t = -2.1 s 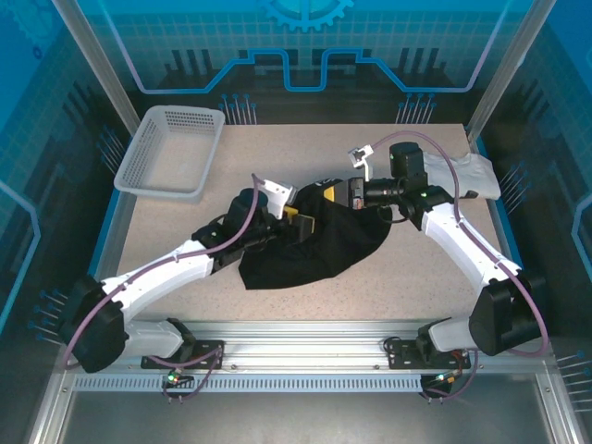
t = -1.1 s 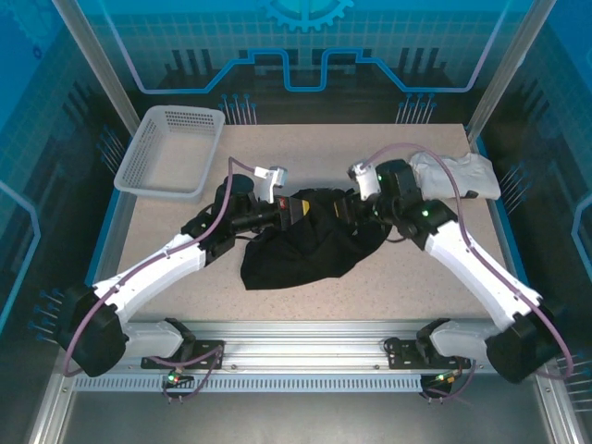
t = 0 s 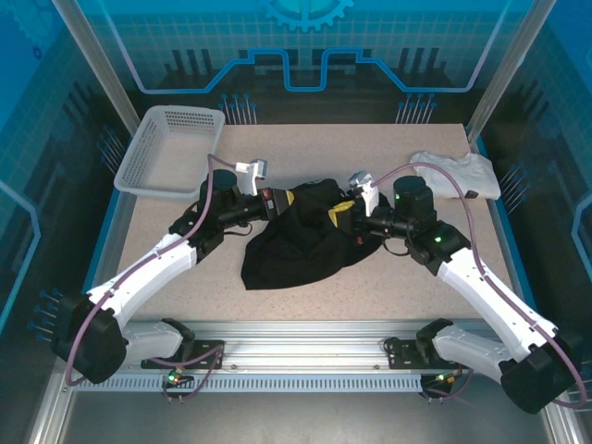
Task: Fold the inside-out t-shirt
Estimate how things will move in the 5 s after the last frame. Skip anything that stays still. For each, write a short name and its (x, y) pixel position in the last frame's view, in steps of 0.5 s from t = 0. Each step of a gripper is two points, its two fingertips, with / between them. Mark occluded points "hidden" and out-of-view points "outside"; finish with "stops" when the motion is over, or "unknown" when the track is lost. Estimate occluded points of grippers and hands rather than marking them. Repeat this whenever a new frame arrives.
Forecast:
robot's left gripper: (291, 195)/(291, 195) (285, 206)/(298, 208) (294, 222)/(310, 226) (307, 220)/(307, 220) (305, 215)/(305, 215) (305, 214)/(305, 215) (304, 213)/(304, 214) (290, 200)/(290, 200) (266, 209)/(273, 209) (275, 221)/(292, 229) (300, 230)/(317, 245)
robot's right gripper: (331, 213)/(331, 212) (320, 210)/(320, 210) (322, 206)/(322, 205) (336, 198)/(337, 197) (338, 216)/(347, 208) (315, 237)/(321, 229) (313, 224)/(313, 224) (324, 218)/(324, 218) (334, 225)/(334, 224) (331, 226)/(331, 226) (333, 229)/(333, 229)

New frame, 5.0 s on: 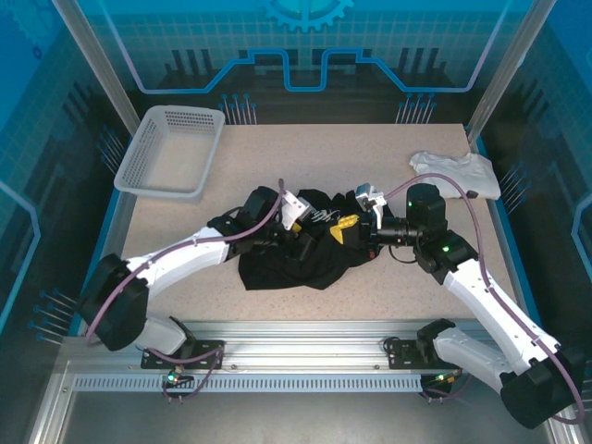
robot's left gripper: (300, 230)/(317, 245) (317, 221)/(317, 221) (305, 202)/(305, 202) (303, 208)/(303, 208) (302, 209)/(302, 209) (302, 209)/(302, 209) (302, 208)/(302, 208) (292, 213)/(296, 213) (279, 217)/(292, 223) (302, 223)/(312, 231) (309, 231)/(309, 231)
robot's right gripper: (333, 229)/(333, 229) (349, 219)/(349, 219) (360, 215)/(365, 212) (334, 228)/(344, 218) (322, 221)/(328, 214) (326, 220)/(334, 215) (325, 216)/(326, 216) (320, 208)/(320, 208) (317, 205)/(317, 205) (316, 204)/(316, 204) (325, 207)/(328, 205)

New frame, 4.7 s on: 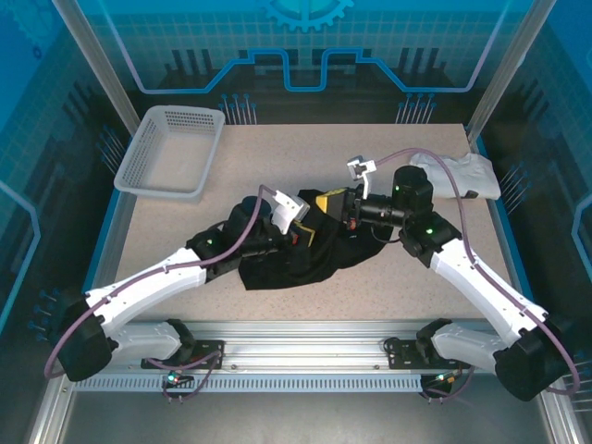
black t-shirt: (311, 241) (311, 241) (311, 241) (311, 241) (312, 241) (312, 241) (312, 241) (314, 236) (322, 216) (329, 196) (324, 218)
robot's left gripper: (313, 233)/(313, 233) (305, 226)/(305, 226) (306, 226)/(306, 226) (300, 223)/(301, 224) (269, 217)/(284, 224) (292, 232)/(303, 247) (305, 242)/(305, 242) (295, 234)/(295, 234) (269, 213)/(269, 213) (226, 149)/(226, 149) (241, 168)/(241, 168)
robot's right gripper: (319, 199)/(319, 199) (328, 219)/(333, 213) (320, 242)/(324, 233) (318, 243)/(318, 242) (309, 235)/(310, 234) (306, 231)/(306, 231) (308, 233)/(308, 233) (339, 212)/(359, 206) (355, 191)/(356, 191) (391, 162)/(393, 162) (353, 202)/(368, 200)

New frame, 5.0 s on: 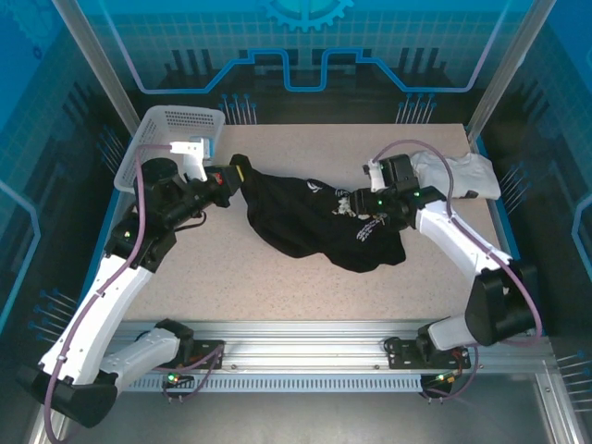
black t-shirt: (324, 218) (321, 214) (302, 202) (279, 203) (276, 215) (277, 217) (275, 217) (259, 210) (258, 228) (266, 246) (269, 249)
robot's left gripper: (241, 167)/(241, 167) (238, 163)/(238, 163) (225, 149)/(226, 149) (195, 132)/(195, 132) (215, 157)/(216, 157) (215, 159)/(215, 159) (209, 157)/(209, 157) (146, 142)/(146, 142) (138, 151)/(139, 151) (178, 195)/(178, 195) (186, 201)/(186, 201)
robot's right gripper: (354, 201)/(368, 200) (344, 251)/(365, 245) (372, 213)/(372, 213) (363, 178)/(369, 177) (366, 213)/(380, 213) (371, 220)/(385, 223) (374, 218)/(374, 218) (403, 179)/(403, 179) (404, 193)/(404, 193) (360, 279)/(373, 279) (359, 250)/(374, 249)

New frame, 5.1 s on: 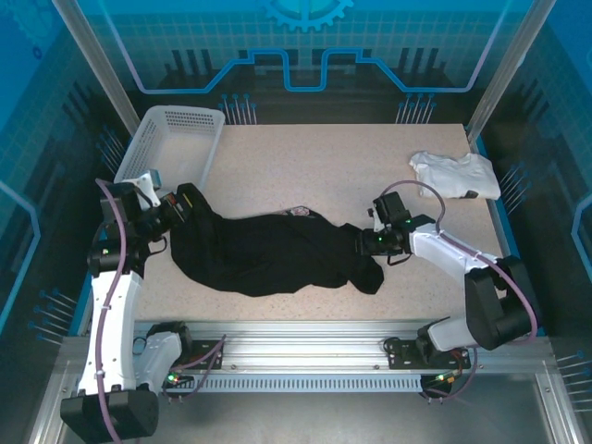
robot's left gripper: (187, 200)/(187, 200) (188, 199)/(189, 199) (189, 199)/(189, 199) (185, 191)/(185, 191) (172, 181)/(172, 181) (174, 181)/(174, 180) (175, 179)/(175, 179) (177, 177)/(178, 177) (180, 176)/(180, 176) (179, 175)/(180, 175) (177, 171)/(177, 171)
robot's right gripper: (361, 246)/(375, 247) (356, 243)/(361, 244) (358, 237)/(359, 237) (368, 209)/(368, 209) (366, 240)/(366, 240) (362, 259)/(372, 263) (361, 249)/(363, 250) (364, 207)/(371, 209) (360, 254)/(371, 261) (357, 211)/(357, 211) (360, 244)/(373, 249)

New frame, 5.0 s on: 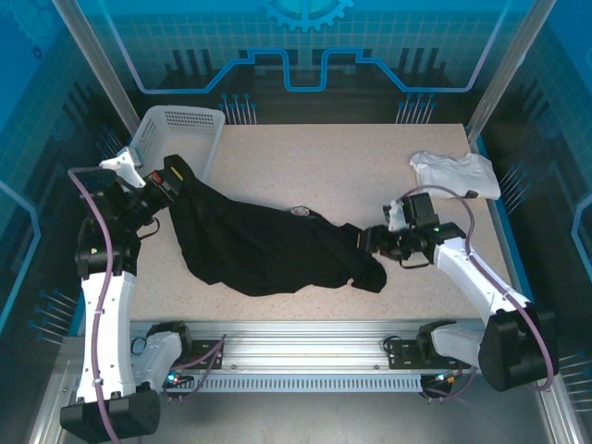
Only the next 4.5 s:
black t-shirt: (263, 240) (263, 240) (257, 239) (257, 241) (259, 242) (259, 242) (259, 242) (265, 241) (277, 231) (291, 219)
robot's left gripper: (177, 171)/(177, 171) (178, 172)/(178, 171) (163, 167)/(163, 167) (175, 181)/(175, 181) (177, 180)/(178, 180) (179, 180)/(179, 179) (179, 179)/(179, 179) (179, 178)/(180, 178) (119, 126)/(119, 126) (126, 69)/(126, 68)
robot's right gripper: (359, 243)/(373, 248) (360, 256)/(361, 256) (357, 200)/(357, 200) (361, 266)/(362, 267) (356, 263)/(366, 263) (353, 274)/(366, 272) (359, 279)/(365, 278) (362, 239)/(362, 239) (443, 147)/(443, 147) (464, 112)/(464, 112)

